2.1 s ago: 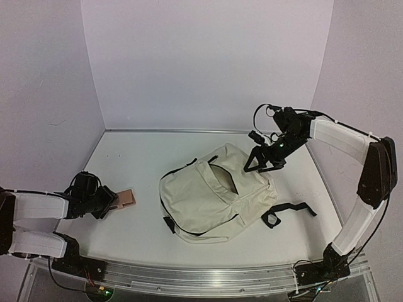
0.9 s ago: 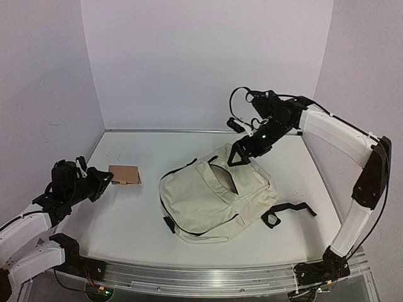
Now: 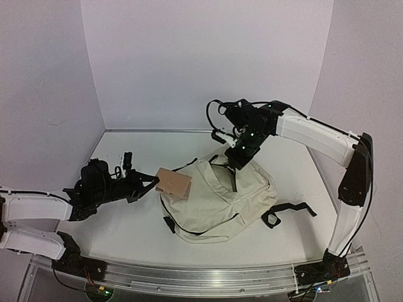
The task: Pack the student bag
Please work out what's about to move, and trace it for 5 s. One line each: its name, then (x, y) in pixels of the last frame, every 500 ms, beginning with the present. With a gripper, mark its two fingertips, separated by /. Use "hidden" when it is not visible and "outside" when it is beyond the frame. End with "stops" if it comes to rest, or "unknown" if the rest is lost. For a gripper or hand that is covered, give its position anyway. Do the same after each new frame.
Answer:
brown leather wallet: (173, 183) (194, 179) (217, 175) (232, 176) (233, 178) hidden hidden hidden hidden hidden hidden
left gripper: (159, 179)/(158, 181) (184, 173)/(183, 175) (210, 167)/(210, 169) (227, 160)/(227, 163) (221, 157)/(226, 164) (219, 162)/(223, 168) (209, 161)/(216, 170) (199, 159)/(209, 172) (193, 161)/(203, 173) (185, 163)/(194, 176) (176, 164)/(185, 177)
right gripper: (229, 166)/(232, 168) (227, 164)/(230, 166) (226, 163)/(228, 164) (225, 162)/(228, 163) (224, 162)/(227, 164) (223, 164)/(226, 165) (223, 169)/(225, 171) (222, 175)/(225, 176) (217, 183)/(220, 184) (212, 188)/(215, 188) (209, 175)/(212, 175)

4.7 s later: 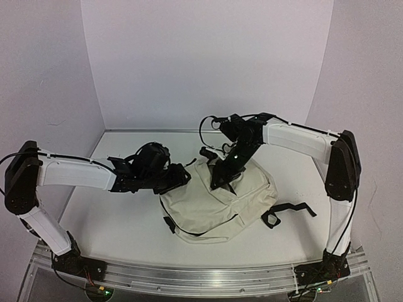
cream backpack: (217, 196) (217, 196) (217, 196) (217, 196) (217, 196) (217, 196) (217, 196) (216, 196) (213, 201) (210, 205) (209, 206)
left gripper: (181, 164)/(191, 177) (173, 164)/(182, 177) (169, 165)/(179, 178) (168, 166)/(178, 179) (168, 166)/(177, 179) (167, 165)/(176, 178) (167, 169)/(175, 180) (168, 176)/(173, 183) (161, 154)/(168, 164) (152, 147)/(163, 160) (151, 178)/(163, 193)
right gripper: (212, 188)/(214, 188) (208, 168)/(211, 168) (206, 162)/(209, 162) (204, 162)/(208, 163) (201, 163)/(205, 163) (202, 163)/(205, 163) (204, 156)/(208, 156) (210, 143)/(216, 142) (228, 161)/(238, 163) (238, 166)/(251, 169) (229, 154)/(241, 157)

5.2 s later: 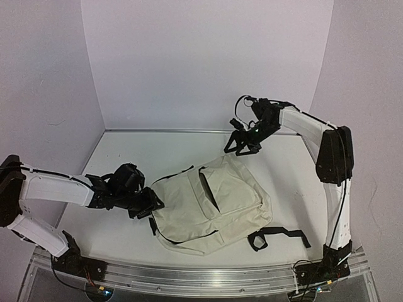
cream backpack: (210, 206) (196, 200) (193, 193) (202, 197) (208, 197) (208, 195) (211, 193) stops
left gripper: (153, 191)/(164, 206) (159, 169)/(162, 172) (186, 144)/(189, 147) (203, 145)/(205, 147) (215, 141)/(216, 143) (220, 130)/(220, 133) (187, 101)/(197, 115) (208, 139)/(219, 155) (216, 173)/(228, 188) (219, 180)/(227, 192) (224, 185)/(228, 190)
right gripper: (225, 152)/(237, 155) (233, 179)/(243, 184) (225, 194)/(235, 194) (234, 169)/(246, 171) (231, 162)/(243, 164) (230, 160)/(234, 162) (231, 152)/(233, 154) (231, 151)/(232, 152) stops

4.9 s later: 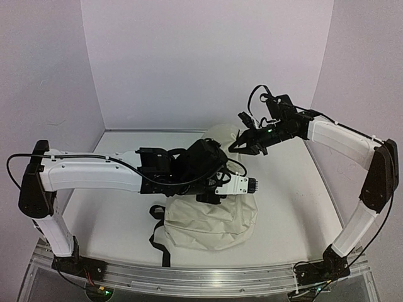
left gripper: (223, 185)/(227, 191) (226, 184)/(229, 188) (217, 174)/(219, 177) (195, 160)/(196, 163) (177, 157)/(176, 160) (167, 158)/(167, 160) (173, 161)/(173, 163) (172, 160)/(172, 163) (174, 162)/(173, 166) (176, 164)/(176, 168) (177, 164)/(177, 168)
right gripper: (229, 150)/(230, 152) (228, 150)/(230, 152) (228, 150)/(230, 152) (226, 148)/(228, 150) (228, 145)/(230, 146) (232, 144)/(233, 146) (235, 147)/(237, 148) (238, 153)/(240, 155) (236, 163)/(239, 164) (231, 156)/(242, 159) (214, 151)/(223, 153)

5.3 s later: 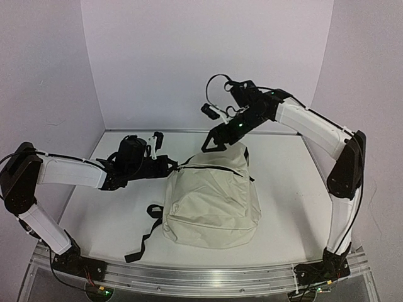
left gripper: (178, 164)/(177, 167) (178, 164)/(177, 167) (179, 164)/(179, 168) (175, 159)/(180, 165) (183, 155)/(191, 163) (193, 158)/(199, 166) (197, 160)/(199, 167) (197, 161)/(198, 167) (191, 163)/(191, 167) (183, 163)/(184, 168) (174, 164)/(182, 175)
right gripper: (201, 150)/(205, 152) (200, 166)/(202, 168) (202, 171)/(204, 173) (210, 174)/(213, 175) (216, 170)/(219, 172) (218, 167)/(220, 169) (219, 167)/(221, 169) (219, 167)/(222, 168) (217, 165)/(220, 167) (216, 166)/(218, 168) (219, 170)/(221, 172)

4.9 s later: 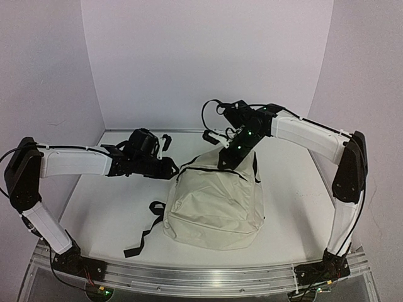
cream backpack: (215, 199) (216, 201) (218, 203) (221, 198) (220, 190) (221, 189) (225, 193) (216, 190) (217, 190) (216, 190) (210, 191)
left gripper: (173, 160)/(179, 171) (177, 175)/(188, 187) (180, 200)/(189, 210) (184, 193)/(185, 196) (182, 163)/(185, 169) (176, 165)/(186, 178) (183, 185)/(191, 199) (169, 139)/(177, 152) (175, 152)/(185, 165) (176, 166)/(186, 180) (166, 145)/(176, 158)
right gripper: (218, 167)/(220, 169) (220, 177)/(223, 178) (221, 180)/(224, 181) (220, 187)/(223, 189) (222, 189)/(225, 190) (247, 160)/(250, 162) (249, 202)/(252, 204) (221, 203)/(224, 205) (247, 168)/(250, 169) (244, 184)/(249, 185) (239, 188)/(249, 189)

